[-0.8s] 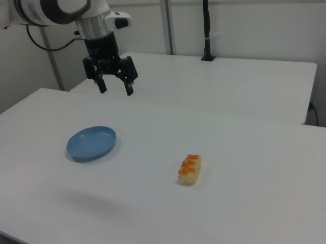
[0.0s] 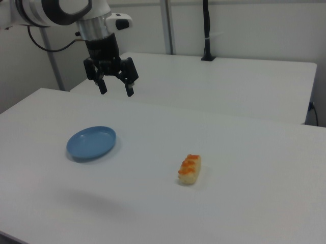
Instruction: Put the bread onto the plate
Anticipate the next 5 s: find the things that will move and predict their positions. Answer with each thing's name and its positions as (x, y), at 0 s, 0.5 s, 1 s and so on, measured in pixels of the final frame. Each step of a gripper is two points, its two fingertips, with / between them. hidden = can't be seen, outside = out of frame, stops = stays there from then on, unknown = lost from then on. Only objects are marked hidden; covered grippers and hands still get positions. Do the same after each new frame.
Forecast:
toasted bread roll: (190, 169) (190, 169) (190, 169) (190, 169) (190, 169) (190, 169) (190, 169) (190, 169) (190, 169) (151, 147) (112, 124)
gripper: (132, 96)/(107, 94) (132, 96)/(107, 94) (131, 96)/(106, 93) (131, 96)/(107, 93) (130, 96)/(105, 93) (140, 101)/(114, 98) (187, 127)/(160, 126) (205, 159)/(180, 157) (204, 173)/(183, 170) (181, 158)/(173, 156) (118, 124)/(113, 122)

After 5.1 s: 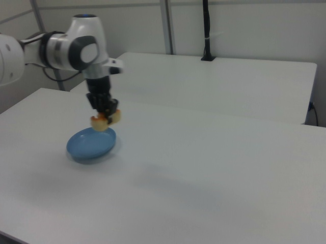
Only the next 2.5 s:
toasted bread roll: (105, 120) (101, 128) (96, 136) (93, 140) stops
gripper: (110, 123)/(105, 121) (92, 125)/(88, 122) (100, 141)/(97, 139) (99, 143)/(92, 138) (108, 113)/(99, 103) (118, 92)/(101, 88)

